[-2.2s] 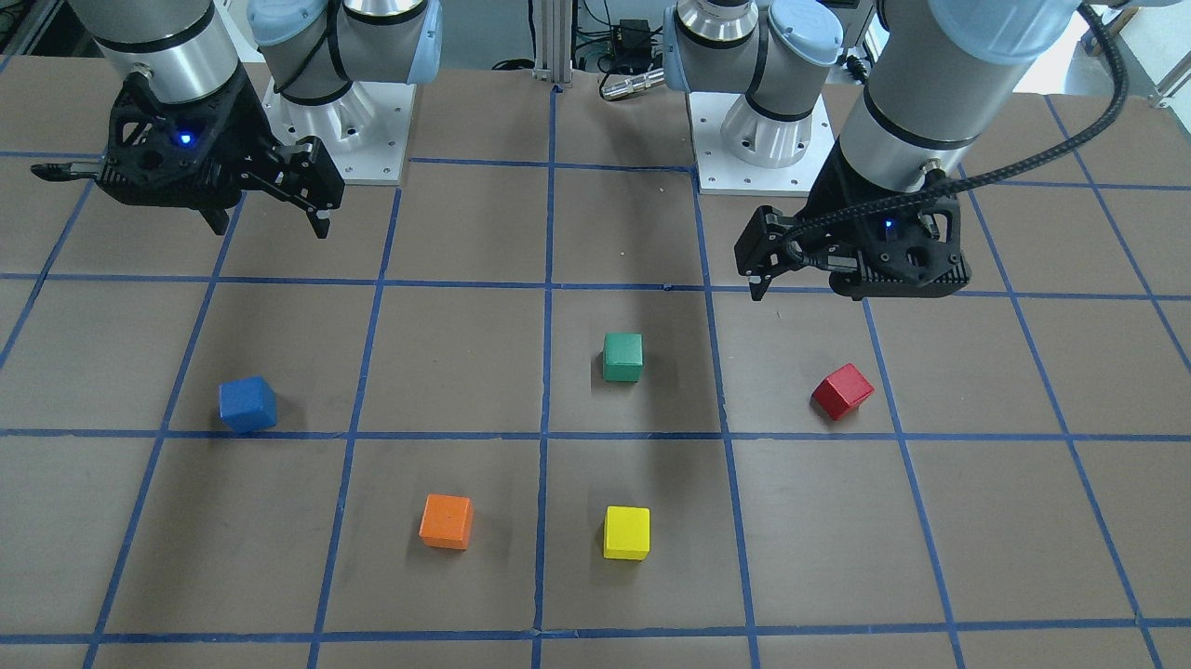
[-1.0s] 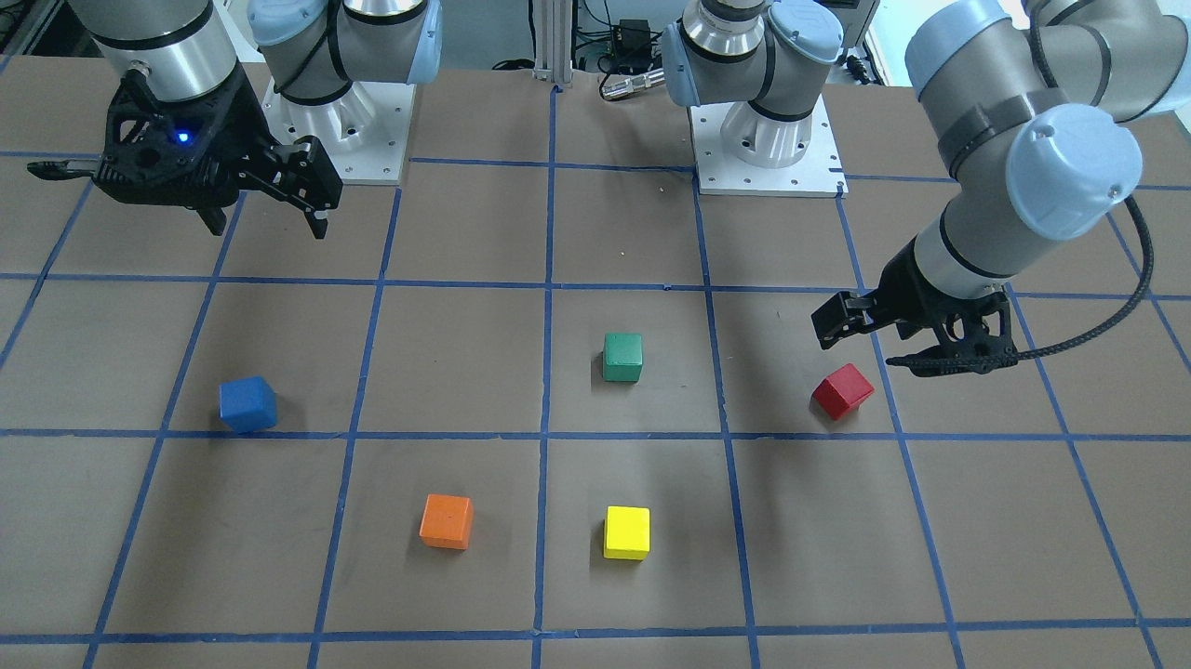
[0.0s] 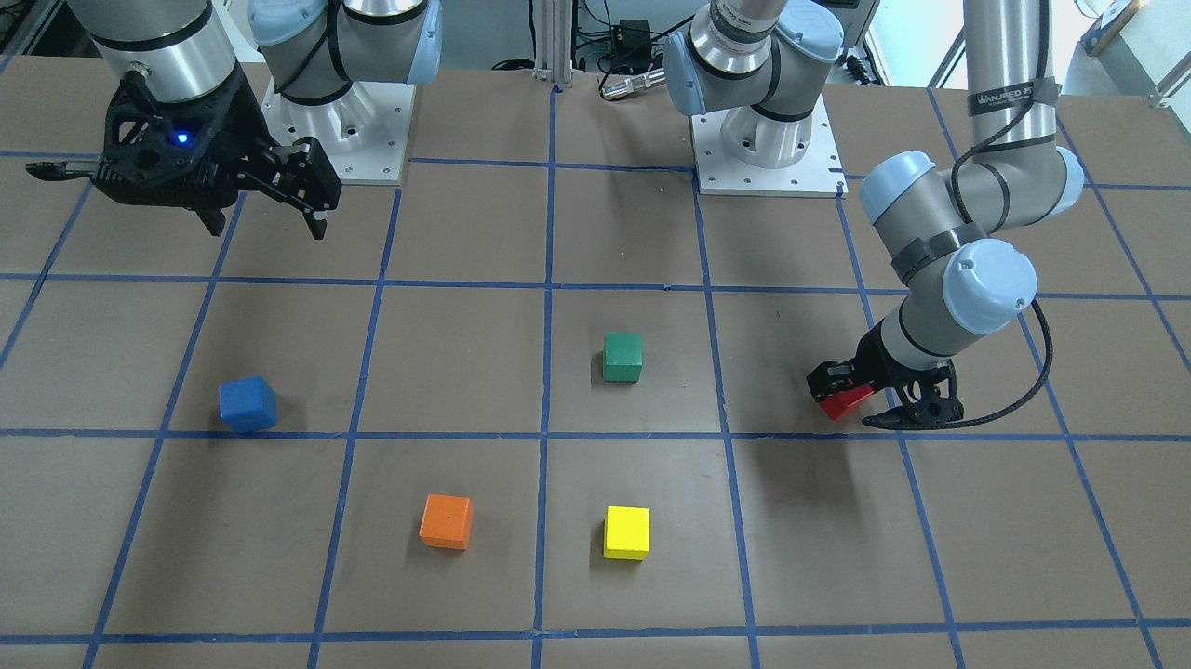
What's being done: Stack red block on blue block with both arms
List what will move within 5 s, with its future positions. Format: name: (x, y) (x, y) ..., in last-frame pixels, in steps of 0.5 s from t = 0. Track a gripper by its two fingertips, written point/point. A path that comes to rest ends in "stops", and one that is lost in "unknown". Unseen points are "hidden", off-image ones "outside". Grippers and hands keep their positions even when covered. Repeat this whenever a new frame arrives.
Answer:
red block: (843, 390) (771, 389) (699, 389) (606, 395) (549, 400) hidden (540, 427) stops
robot's left gripper: (869, 387)/(816, 396) (851, 392)/(815, 396) (745, 394)/(704, 391) (609, 383)/(569, 377) (563, 416)/(524, 410) (569, 444)/(512, 435) (712, 423)/(633, 409) (863, 313)/(772, 302) (874, 290)/(782, 288) (872, 262)/(779, 261) (873, 256)/(779, 256)
robot's right gripper: (316, 233)/(222, 229) (315, 233)/(222, 229) (315, 233)/(222, 229) (315, 233)/(221, 229) (315, 233)/(222, 229) (314, 234)/(220, 230) (314, 233)/(220, 230) (317, 236)/(224, 233) (339, 267)/(252, 264) (369, 309)/(284, 309) (474, 350)/(396, 351)

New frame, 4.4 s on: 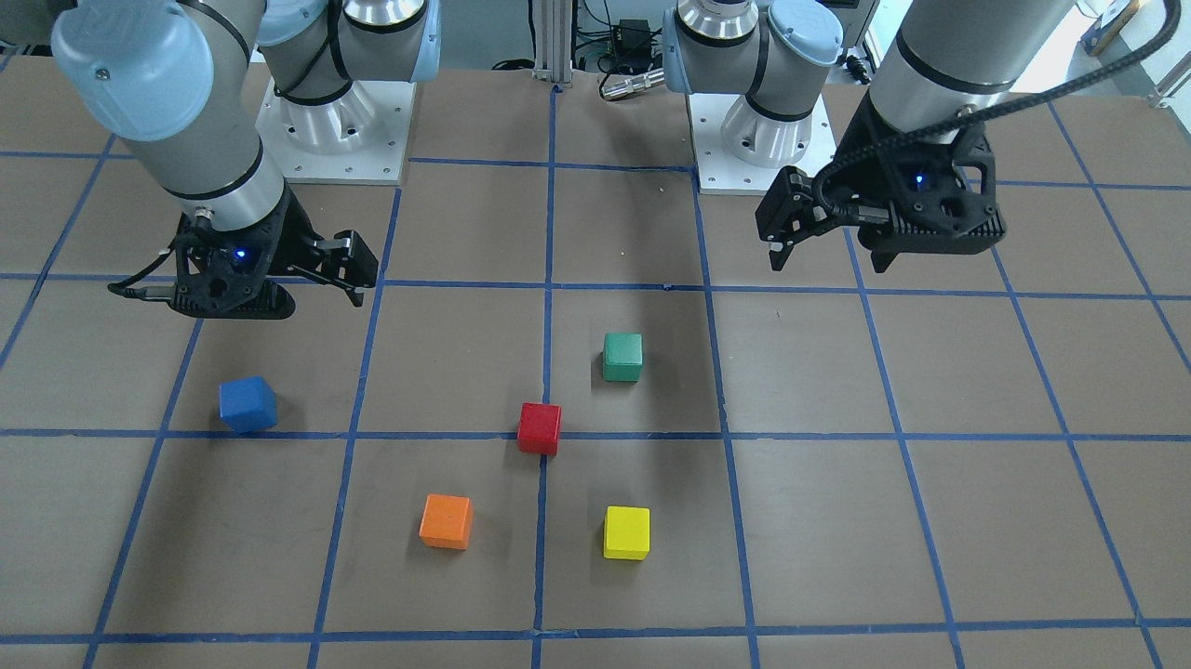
red block: (540, 427) (540, 427) (540, 427) (540, 427) (540, 427) (537, 427) (477, 409) (411, 391) (298, 370) (234, 366) (225, 383)
robot's right gripper: (358, 300)/(273, 299) (459, 346)/(379, 346) (511, 379)/(437, 375) (555, 403)/(486, 400) (572, 410)/(505, 409) (565, 413)/(516, 413) (538, 401)/(497, 399) (436, 376)/(391, 371) (311, 345)/(264, 343) (250, 344)/(204, 347) (245, 365)/(199, 372)

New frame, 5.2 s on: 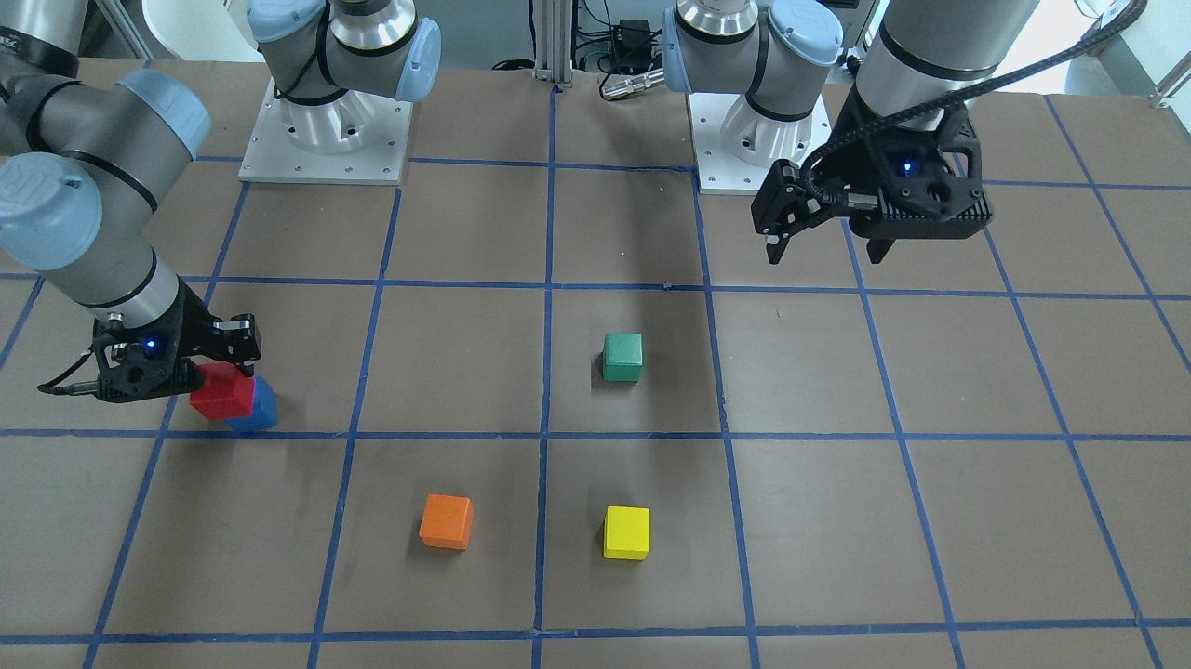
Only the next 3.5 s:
robot's right gripper: (244, 371)/(199, 378) (246, 377)/(201, 384) (247, 381)/(201, 388) (258, 373)/(191, 383) (249, 351)/(170, 362) (221, 308)/(132, 310) (295, 263)/(202, 258) (341, 249)/(250, 241)

